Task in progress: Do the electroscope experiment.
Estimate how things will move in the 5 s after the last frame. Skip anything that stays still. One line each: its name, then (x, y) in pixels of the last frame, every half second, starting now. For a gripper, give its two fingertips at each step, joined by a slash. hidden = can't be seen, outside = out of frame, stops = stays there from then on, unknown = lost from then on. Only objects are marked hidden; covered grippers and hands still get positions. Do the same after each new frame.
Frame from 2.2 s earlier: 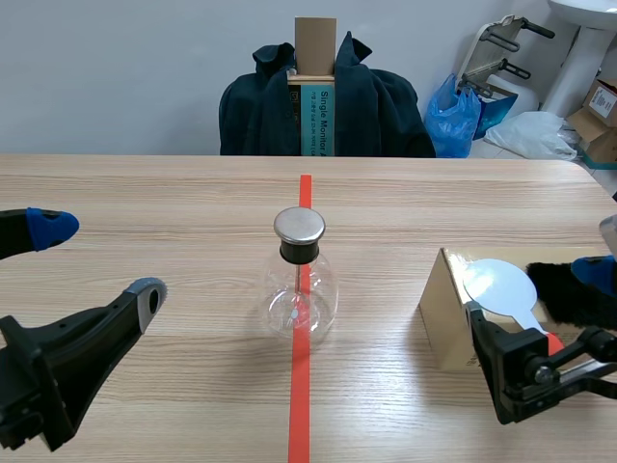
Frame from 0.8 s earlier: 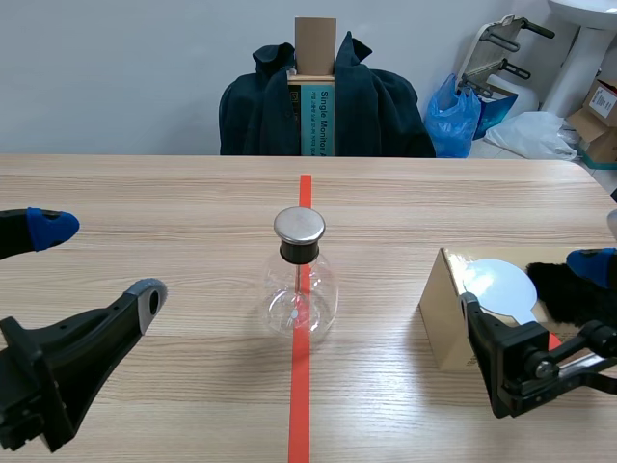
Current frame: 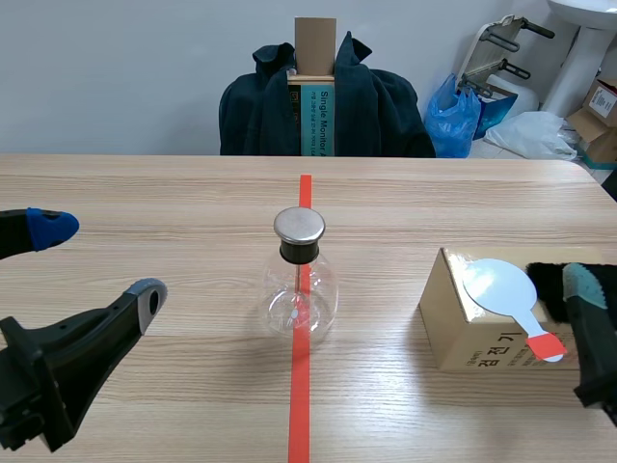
white plastic paddle with red-taped handle: (510, 301) (510, 301) (510, 301) (510, 301) (510, 301) (510, 301) (515, 297) (518, 294) (550, 223) hidden hidden
robot's left gripper: (72, 230)/(151, 282) (72, 230)/(151, 283) (72, 230)/(151, 283) (70, 230)/(150, 282) (70, 230)/(150, 281) (69, 229)/(149, 281) (69, 229)/(149, 281) (97, 263)/(117, 277) (38, 291)/(38, 291) (80, 295)/(80, 295) (188, 294)/(188, 294)
robot's right gripper: (582, 262)/outside (609, 379)/outside (602, 396)/outside (562, 397)/(614, 319) (530, 367)/(575, 291) (521, 374)/(561, 297) (544, 340)/(546, 335) (555, 334)/(556, 333) (590, 279)/(591, 278) outside outside

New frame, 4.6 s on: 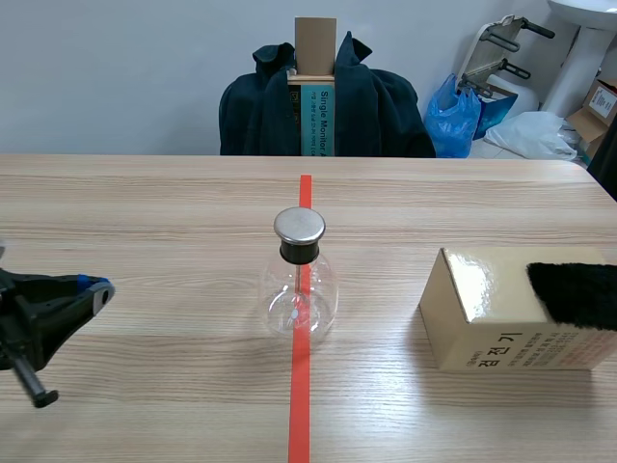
white plastic paddle with red-taped handle: hidden hidden (512, 12) (406, 49) (352, 172) (327, 203) (303, 215) (338, 199) (366, 186) (355, 190) (338, 200)
robot's left gripper: (103, 289)/(103, 289) (202, 300)/(202, 300) (214, 301)/(214, 301) (239, 295)/(239, 295) stops
robot's right gripper: outside outside outside (448, 79)/(449, 77) (374, 208)/(375, 207) (365, 225)/(366, 223) (339, 239)/(340, 237) (362, 221)/(363, 220) (406, 207)/(406, 206) (377, 218)/(377, 216) (354, 235)/(354, 233)

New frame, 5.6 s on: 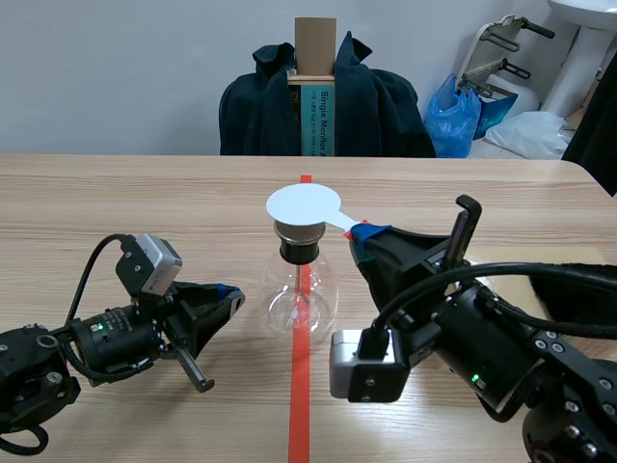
white plastic paddle with red-taped handle: (316, 212) (354, 200) (390, 184) (409, 170) hidden hidden hidden hidden (613, 274) (602, 287) (605, 296)
robot's left gripper: (238, 296)/(238, 296) (238, 296)/(238, 296) (238, 296)/(238, 296) (238, 296)/(238, 296) (238, 296)/(238, 296) (234, 296)/(234, 296) (156, 257)/(170, 279) (101, 260)/(128, 344) (87, 288)/(117, 388) stops
robot's right gripper: (356, 236)/(356, 235) (388, 223)/(389, 222) (411, 217)/(411, 215) (462, 131)/(463, 129) outside outside outside outside outside outside (606, 346)/(607, 345)

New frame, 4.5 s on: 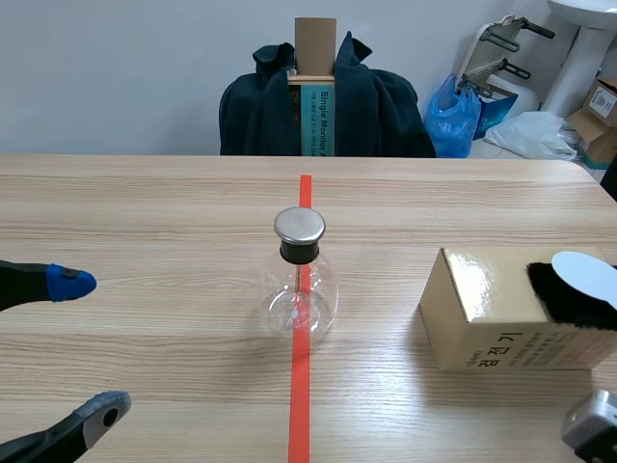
white plastic paddle with red-taped handle: (601, 288) (605, 296) (587, 302) (592, 303) (611, 302) (598, 300) (594, 301) (594, 301) hidden hidden hidden
robot's left gripper: (87, 288)/(118, 388) (87, 289)/(118, 388) (88, 287)/(122, 385) (88, 287)/(122, 385) (88, 287)/(122, 385) (88, 287)/(122, 385) (88, 286)/(122, 383) (87, 286)/(122, 383) (88, 287)/(122, 384) (98, 347)/(98, 347) (142, 313)/(142, 313)
robot's right gripper: outside (603, 347)/(605, 346) outside outside (615, 349)/(615, 348) outside outside outside outside outside outside

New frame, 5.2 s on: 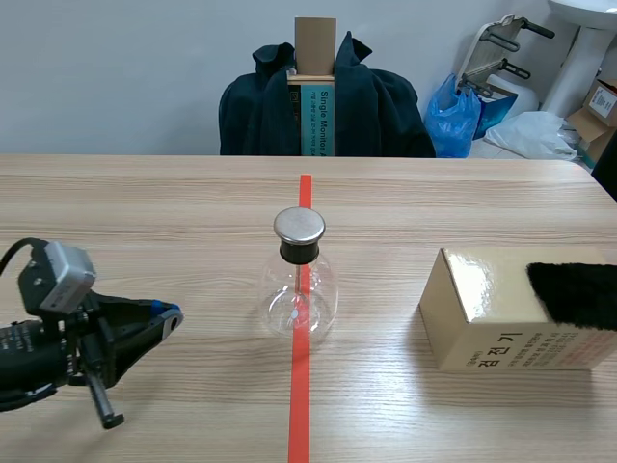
white plastic paddle with red-taped handle: hidden hidden hidden hidden hidden (335, 171) (331, 190) (304, 202) (312, 208) (319, 213) (322, 212)
robot's left gripper: (174, 315)/(174, 315) (218, 311)/(218, 311) (237, 312)/(237, 312) stops
robot's right gripper: outside outside outside (442, 51)/(449, 40) (379, 132)/(383, 123) (358, 183)/(361, 175) (355, 221)/(355, 220) (333, 232)/(334, 231) (324, 257)/(324, 255) (359, 237)/(359, 236) (394, 227)/(395, 226)

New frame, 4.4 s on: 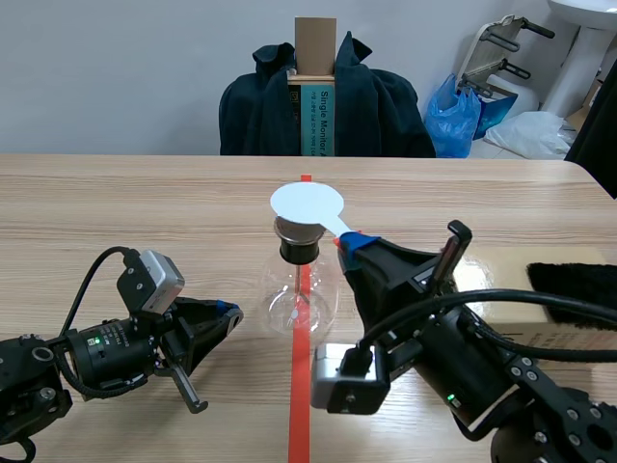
white plastic paddle with red-taped handle: (318, 213) (321, 212) (324, 211) (317, 213) (327, 210) (365, 200) (367, 200) (325, 212) (319, 214) stops
robot's right gripper: (347, 242)/(347, 241) (391, 227)/(391, 226) (363, 235)/(364, 234) (342, 245)/(342, 244) (348, 242)/(348, 241) (392, 226)/(393, 225) (388, 226)/(388, 225) (347, 244)/(347, 243) stops

